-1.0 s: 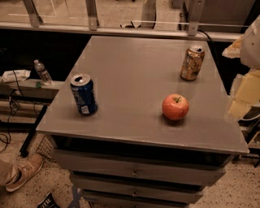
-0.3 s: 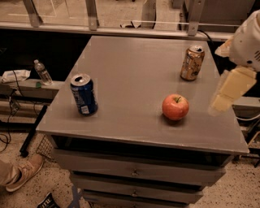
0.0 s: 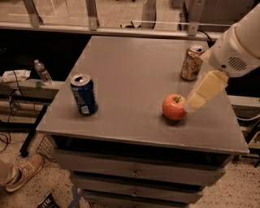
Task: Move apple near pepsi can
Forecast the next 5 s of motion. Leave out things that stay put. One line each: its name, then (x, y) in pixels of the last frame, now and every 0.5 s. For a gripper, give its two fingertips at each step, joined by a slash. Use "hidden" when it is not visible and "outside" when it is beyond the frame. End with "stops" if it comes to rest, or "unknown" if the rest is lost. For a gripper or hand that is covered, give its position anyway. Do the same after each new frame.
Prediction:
red apple: (175, 107) (175, 107) (175, 107) (175, 107) (173, 109) (172, 110) (174, 105) (169, 100) (146, 93) (130, 92) (126, 92)
robot gripper with yellow fingers: (188, 109)/(201, 58) (173, 113)/(192, 68) (163, 117)/(185, 76) (158, 119)/(176, 85) (156, 118)/(169, 93) (157, 115)/(165, 97) (160, 110)/(167, 93) (154, 105)/(161, 88) (132, 100)/(139, 81) (118, 99)/(123, 80) (113, 100)/(119, 80)

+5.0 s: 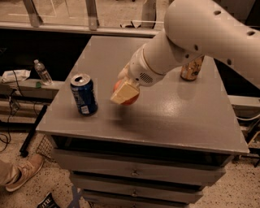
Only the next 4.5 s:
red apple: (126, 92) (116, 93) (109, 96) (107, 98) stops
robot gripper with yellow fingers: (113, 100)/(119, 80) (103, 101)/(108, 81) (97, 104)/(101, 84) (95, 106)/(100, 86) (95, 106)/(100, 87) (94, 107)/(99, 87) (94, 108)/(98, 87) (98, 119)/(105, 69) (104, 119)/(110, 68) (120, 117)/(127, 67)

